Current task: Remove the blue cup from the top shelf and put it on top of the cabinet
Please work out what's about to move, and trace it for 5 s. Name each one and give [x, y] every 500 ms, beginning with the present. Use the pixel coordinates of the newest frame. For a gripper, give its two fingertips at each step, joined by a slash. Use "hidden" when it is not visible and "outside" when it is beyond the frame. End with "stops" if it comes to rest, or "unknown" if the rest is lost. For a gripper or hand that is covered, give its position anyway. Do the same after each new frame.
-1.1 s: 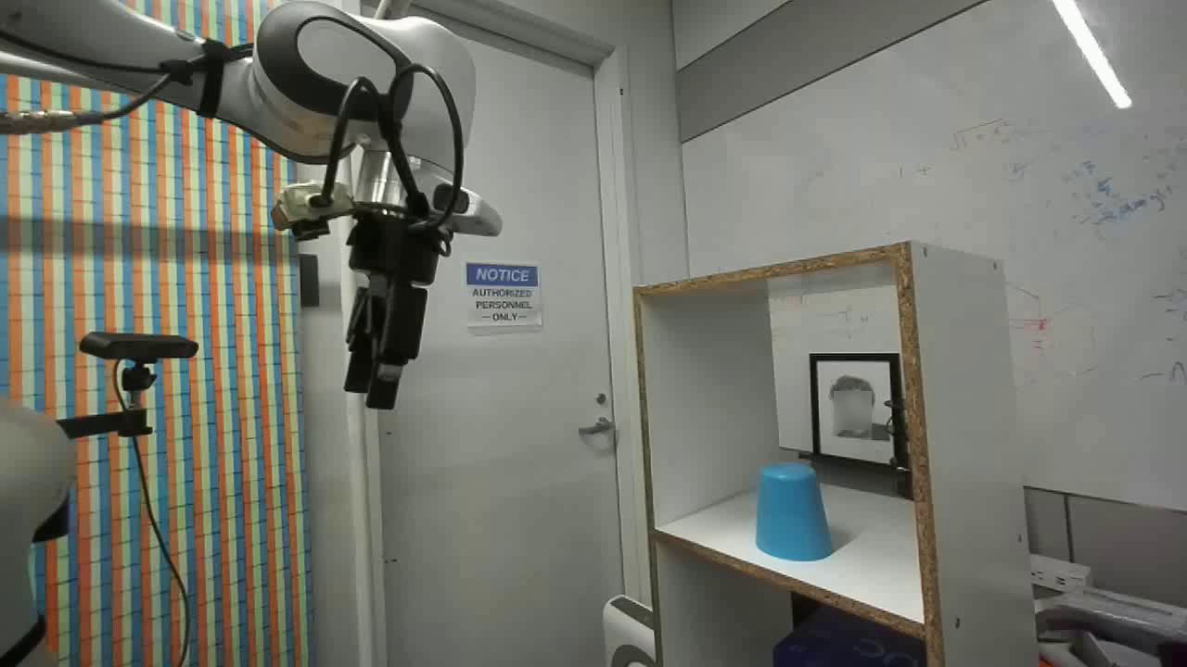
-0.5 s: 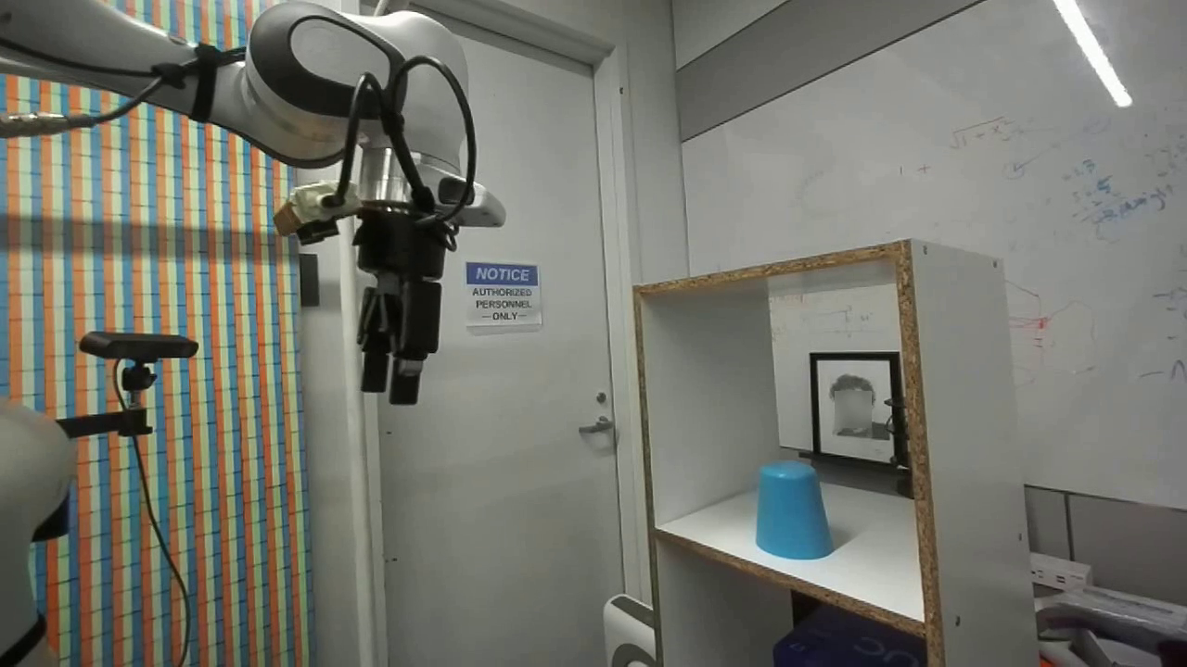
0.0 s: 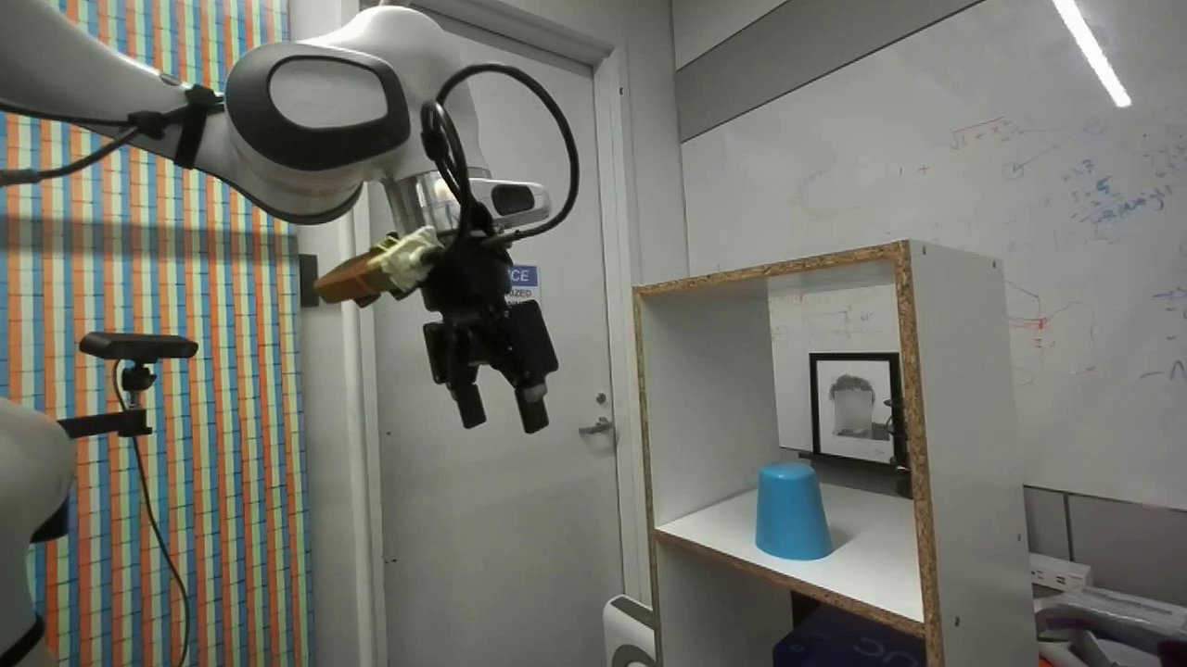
blue cup: [792, 513] [792, 513] [792, 513] [792, 513] [792, 513] [787, 519] [783, 525] [763, 535] [711, 479] [667, 315] [680, 214]
gripper: [538, 429]/[480, 427] [663, 438]/[597, 426] [728, 466]/[663, 443] [770, 494]/[703, 470] [793, 519]/[724, 491] [819, 529]/[755, 500] [824, 530]/[773, 507] [778, 547]/[726, 523] [718, 515]/[671, 491] [671, 347]/[632, 335] [662, 135]/[631, 136]

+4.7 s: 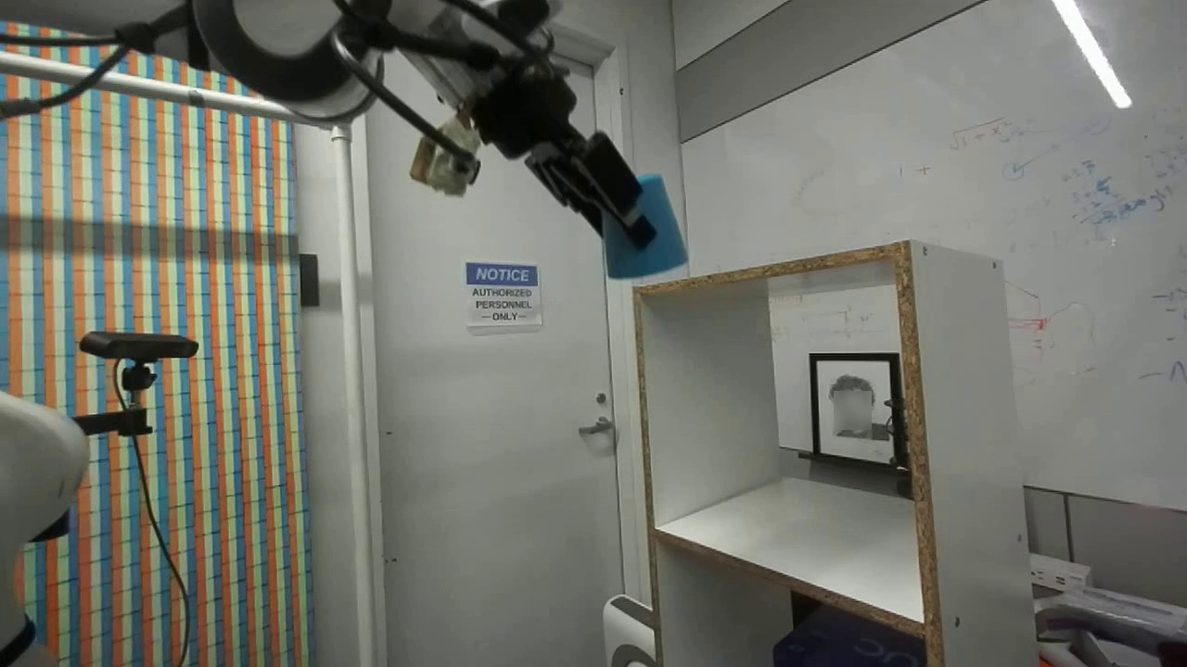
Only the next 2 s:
blue cup: [642, 228] [713, 202] [784, 187] [791, 207] [798, 224]
gripper: [649, 243]/[615, 237] [703, 129]/[673, 129] [791, 198]/[760, 193] [807, 204]/[773, 208] [799, 184]/[760, 192]

